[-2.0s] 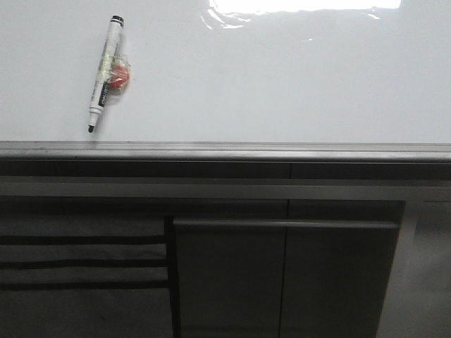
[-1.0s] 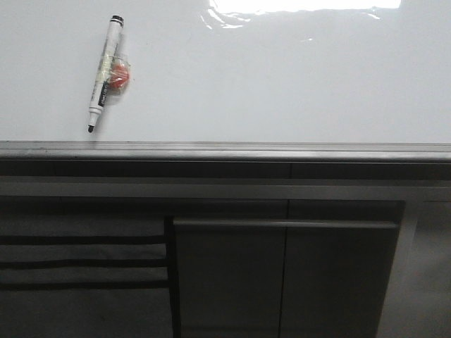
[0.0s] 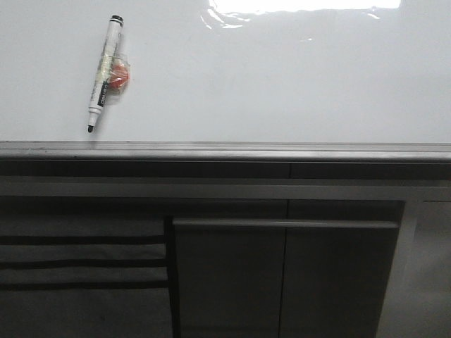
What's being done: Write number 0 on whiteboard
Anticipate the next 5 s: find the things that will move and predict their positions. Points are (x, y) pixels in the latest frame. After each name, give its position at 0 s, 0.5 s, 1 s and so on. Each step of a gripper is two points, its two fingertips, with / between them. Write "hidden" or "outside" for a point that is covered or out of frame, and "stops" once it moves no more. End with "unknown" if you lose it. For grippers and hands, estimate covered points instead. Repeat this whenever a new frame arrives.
white marker with taped red magnet: (107, 74) (107, 74) (107, 74) (107, 74) (106, 74) (105, 75) (109, 74) (122, 83) (178, 107) (213, 116) (210, 119)
robot's left gripper: outside outside outside outside (88, 92)/(116, 95) (95, 98)/(115, 100) (102, 93)/(109, 94) (94, 98)/(100, 101) (147, 128)/(147, 136) (165, 134)/(165, 143) (165, 134)/(165, 143)
robot's right gripper: outside outside outside outside outside outside outside outside (349, 50)/(351, 39) (249, 79)/(248, 63) (221, 95)/(222, 80)

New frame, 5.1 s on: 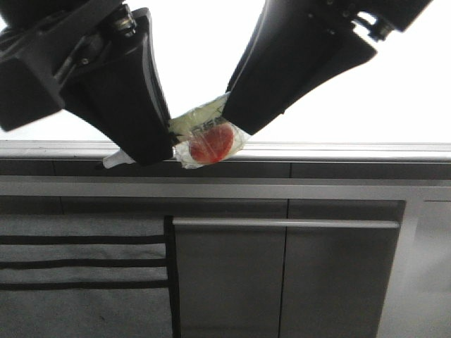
white marker with taped red magnet: (209, 120) (214, 109) (260, 51) (359, 9) (336, 39) (313, 70) (288, 81) (263, 78) (254, 68) (252, 65) (250, 61)
robot's left gripper: (164, 135)/(164, 144) (166, 134)/(165, 143) (169, 11)/(184, 37) outside outside outside outside (13, 41)/(30, 68) (197, 65)/(220, 100) (204, 90)/(220, 117) (210, 92)/(217, 102)
robot's right gripper: (219, 91)/(221, 79) (221, 89)/(221, 81) (275, 0)/outside outside (345, 3)/(353, 7) (288, 68)/(295, 71) (290, 16)/(297, 18) (296, 41)/(293, 35) (283, 23)/(279, 14) stops

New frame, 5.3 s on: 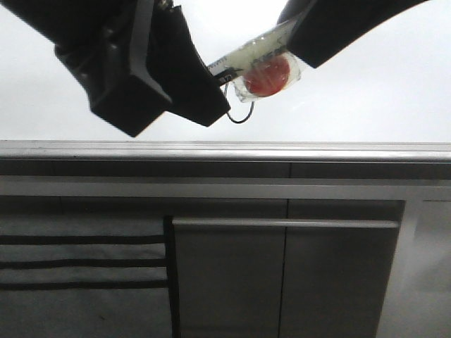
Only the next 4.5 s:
white marker with taped red magnet: (249, 59) (189, 52) (128, 45) (92, 41) stops
robot's left gripper: (210, 92)/(216, 102) (103, 38)/(111, 40) (87, 72)/(96, 73) (73, 54)/(97, 56) outside outside outside outside stops
robot's right gripper: (283, 24)/(276, 9) outside outside outside outside outside outside outside outside outside

